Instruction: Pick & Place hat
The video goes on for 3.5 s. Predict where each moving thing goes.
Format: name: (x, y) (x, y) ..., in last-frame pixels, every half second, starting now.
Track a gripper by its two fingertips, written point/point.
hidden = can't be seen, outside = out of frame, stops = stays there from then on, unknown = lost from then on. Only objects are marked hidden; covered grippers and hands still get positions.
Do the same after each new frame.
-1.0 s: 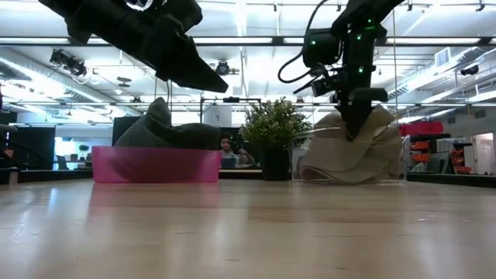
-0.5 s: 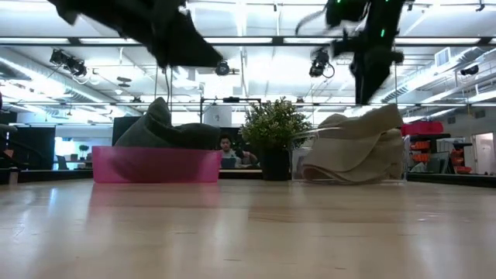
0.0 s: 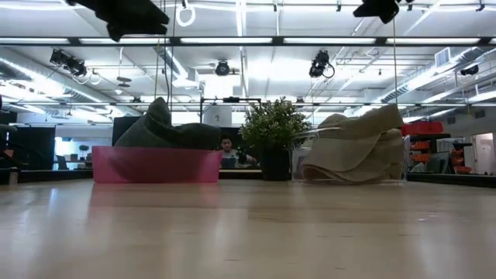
robot's left gripper: (169, 31)/(170, 22) (148, 37)/(148, 29) (129, 44)/(128, 36) (129, 82)/(122, 75) (128, 78)/(119, 72) (125, 79)/(115, 71) stops
robot's right gripper: (361, 3)/(353, 17) (365, 25)/(357, 39) (383, 33)/(371, 47) (389, 51)/(376, 64) (395, 52)/(382, 64) (395, 63)/(382, 74) stops

